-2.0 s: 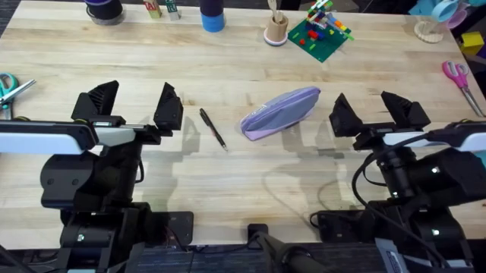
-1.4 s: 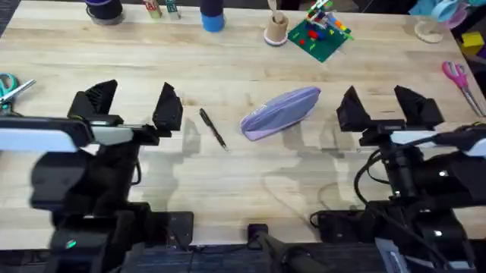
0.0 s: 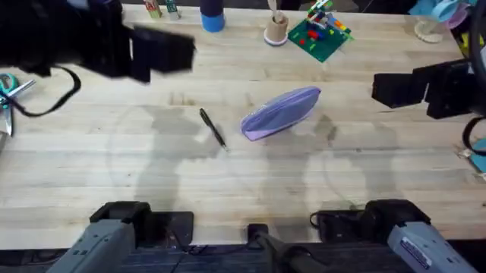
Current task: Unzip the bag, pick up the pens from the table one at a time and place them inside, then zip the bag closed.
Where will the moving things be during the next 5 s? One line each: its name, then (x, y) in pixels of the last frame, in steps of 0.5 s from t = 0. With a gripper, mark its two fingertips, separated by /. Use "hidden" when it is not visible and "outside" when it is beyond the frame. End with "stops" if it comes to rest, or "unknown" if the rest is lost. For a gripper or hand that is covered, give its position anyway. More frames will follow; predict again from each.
robot's left gripper: (138, 32)/(187, 46) (191, 41)/(223, 84) (207, 31)/(233, 84) (214, 34)/(236, 81) (242, 78)/(252, 112) (257, 97)/(264, 126) (262, 104)/(267, 131) (264, 116)/(264, 116) stops
robot's right gripper: (382, 77)/(437, 67) (382, 76)/(438, 65) (383, 73)/(440, 62) (384, 72)/(440, 60) (384, 71)/(441, 59) (384, 72)/(441, 59) (384, 72)/(441, 58) (384, 72)/(441, 58) (364, 69)/(413, 53) (368, 62)/(399, 49) (389, 59)/(405, 49)

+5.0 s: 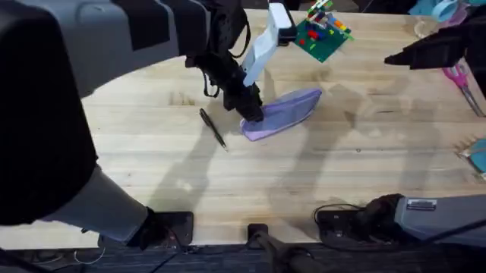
robot's right gripper: (389, 59)/(405, 49) (385, 56)/(404, 36) (371, 70)/(380, 32) (348, 87)/(348, 54) (350, 95)/(347, 63) (350, 95)/(347, 63) (344, 96)/(340, 64) (332, 102)/(324, 72) (326, 106)/(317, 77) (320, 103)/(314, 86) (317, 95)/(317, 95)

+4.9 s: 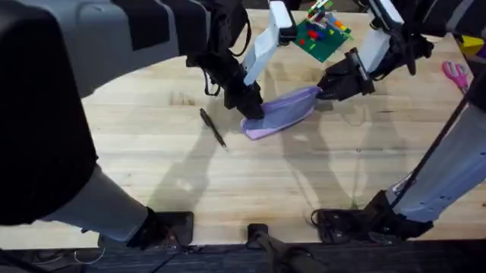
purple zippered pencil bag: (281, 113) (282, 113) (284, 113) (283, 114) (281, 115) (276, 117) (274, 118) (272, 119) (272, 118) (274, 117) (276, 116)
robot's right gripper: (317, 95)/(317, 95) (319, 95)/(319, 94) (328, 90)/(328, 90) (324, 91)/(324, 91) (301, 90)/(301, 90) (297, 100)/(297, 100) (284, 105)/(284, 105) (275, 103)/(275, 103) (285, 94)/(285, 94) (303, 93)/(296, 58) (304, 87)/(298, 47)

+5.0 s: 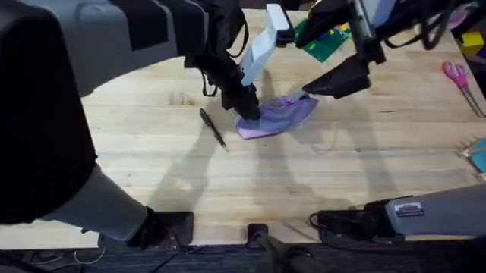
purple zippered pencil bag: (276, 116) (276, 110) (277, 106) stops
robot's left gripper: (261, 114)/(261, 114) (257, 105)/(257, 105) (261, 99)/(261, 99) stops
robot's right gripper: (304, 87)/(298, 47) (302, 61)/(308, 32) (295, 47)/(308, 39) (295, 53)/(322, 56) (285, 67)/(312, 68) (277, 83)/(301, 84) (288, 88)/(290, 88) (291, 92)/(291, 92) (293, 79)/(293, 79) (281, 79)/(281, 79) (261, 82)/(262, 82)

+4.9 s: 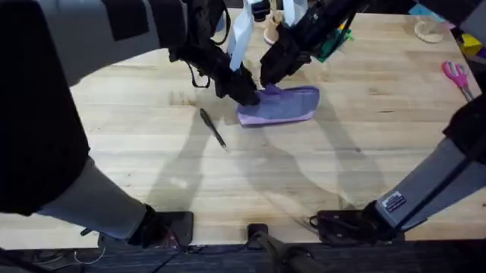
robot's left gripper: (261, 98)/(261, 98) (259, 98)/(259, 98) (260, 98)/(261, 98) (260, 97)/(261, 99) (261, 86)/(268, 111) (232, 38)/(245, 68) (220, 32)/(235, 63) stops
robot's right gripper: (264, 83)/(264, 83) (250, 84)/(250, 84) (266, 79)/(283, 83) (296, 57)/(324, 62) (302, 55)/(331, 54) (303, 63)/(323, 33) (315, 51)/(325, 5) (314, 71)/(314, 71) (296, 83)/(296, 83) (288, 93)/(288, 93) (280, 106)/(280, 106)

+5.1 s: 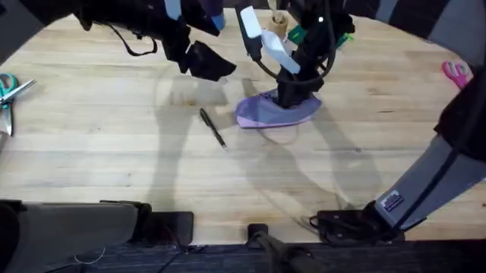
black pen: (213, 129) (213, 129) (213, 129) (213, 129) (213, 129) (213, 129) (213, 129) (213, 129) (213, 129) (212, 129) (209, 101)
robot's left gripper: (220, 33)/(235, 63) (220, 33)/(235, 63) (216, 36)/(235, 61) (163, 73)/(202, 65) (161, 92)/(197, 69) (170, 96)/(206, 72) (180, 121)/(209, 97) (181, 121)/(211, 101) (191, 131)/(218, 117) (206, 123)/(207, 122) (204, 109)/(204, 109)
robot's right gripper: (280, 106)/(280, 105) (284, 118)/(274, 91) (285, 115)/(279, 86) (286, 95)/(290, 61) (279, 88)/(291, 57) (285, 69)/(307, 44) (318, 37)/(353, 13) (318, 37)/(353, 14) (318, 37)/(353, 14) (318, 37)/(353, 13) (342, 21)/(382, 2)

